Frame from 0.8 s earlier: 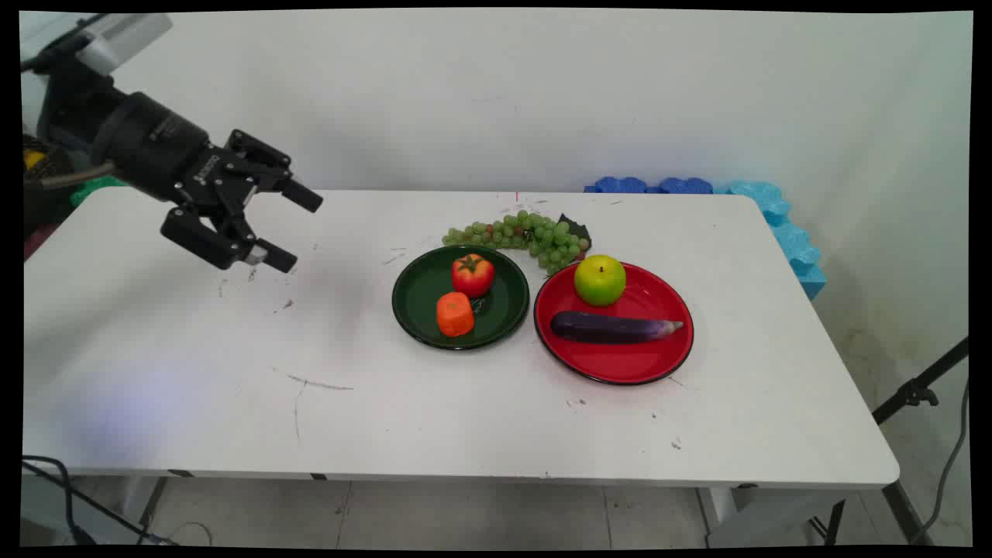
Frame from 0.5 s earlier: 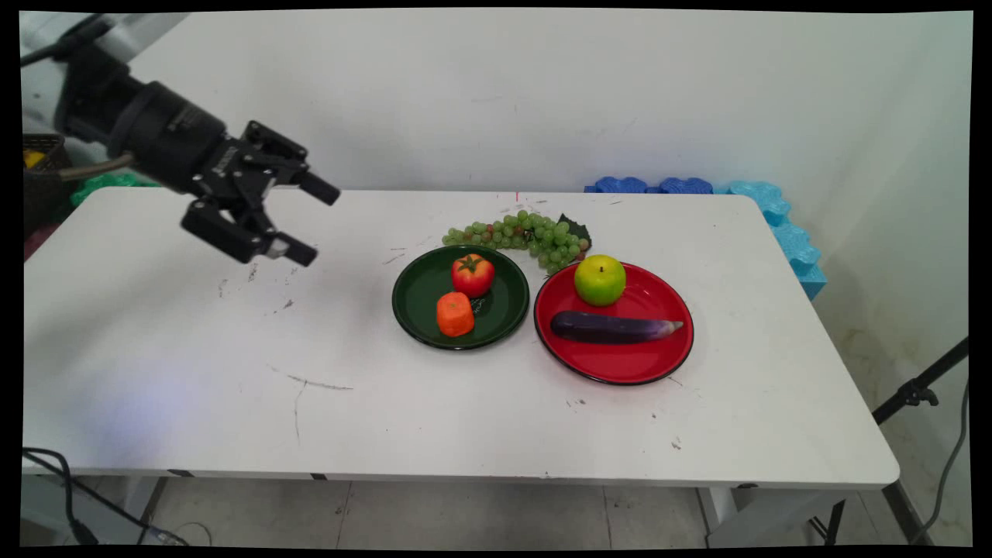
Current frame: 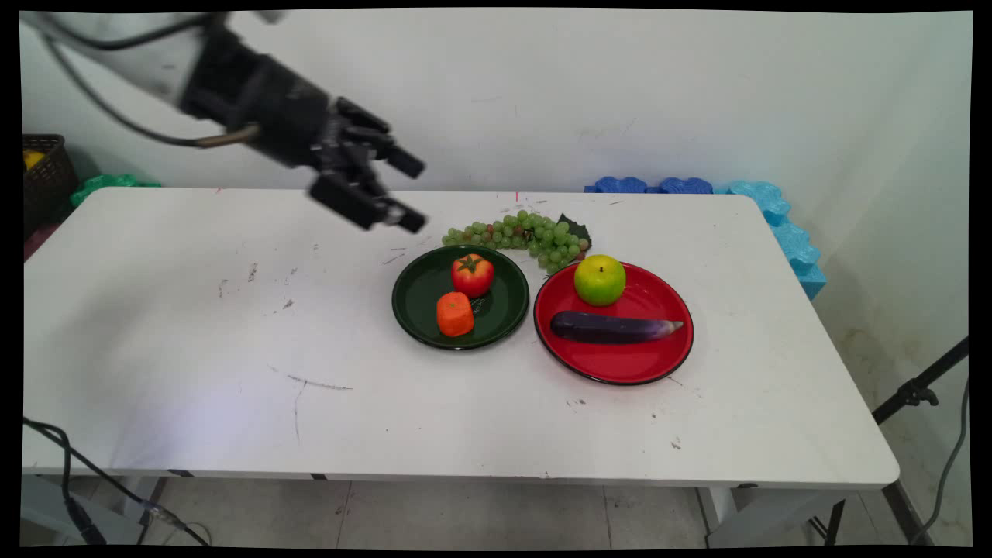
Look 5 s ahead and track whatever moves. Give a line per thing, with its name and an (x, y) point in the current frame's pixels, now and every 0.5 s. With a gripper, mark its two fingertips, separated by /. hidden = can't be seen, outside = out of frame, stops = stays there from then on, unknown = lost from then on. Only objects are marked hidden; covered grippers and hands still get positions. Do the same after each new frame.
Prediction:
purple eggplant: (614, 329) (614, 329) (614, 329) (614, 329) (614, 329) (614, 329) (613, 331) (614, 324) (620, 296) (594, 292) (558, 326)
black robot gripper: (420, 225)/(420, 171) (484, 251)/(482, 198) (548, 277)/(544, 226) (594, 308)/(588, 257) (601, 337)/(595, 285) (606, 347)/(600, 298) (607, 346)/(602, 310) (608, 335)/(605, 310) (614, 307)/(611, 284) (582, 302)/(580, 280) (541, 336)/(541, 313)

